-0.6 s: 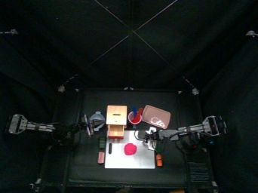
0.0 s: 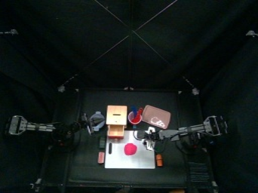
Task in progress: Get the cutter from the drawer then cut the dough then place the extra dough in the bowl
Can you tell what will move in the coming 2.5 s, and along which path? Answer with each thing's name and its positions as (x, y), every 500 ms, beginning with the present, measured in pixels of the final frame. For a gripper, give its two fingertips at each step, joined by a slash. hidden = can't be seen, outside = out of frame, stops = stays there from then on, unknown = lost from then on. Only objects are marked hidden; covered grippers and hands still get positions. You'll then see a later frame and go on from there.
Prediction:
wooden drawer with red front: (116, 131) (116, 131) (116, 131) (116, 130) (116, 128) (116, 125)
robot's left gripper: (104, 117)/(104, 118) (110, 102)/(111, 103) (120, 99)/(120, 100) (121, 101)/(121, 102) (120, 102)/(120, 103) (119, 103)/(119, 104)
robot's right gripper: (139, 145)/(139, 137) (124, 144)/(124, 143) (118, 147)/(118, 147) (114, 146)/(114, 145) (113, 142)/(113, 141) (114, 136)/(114, 135)

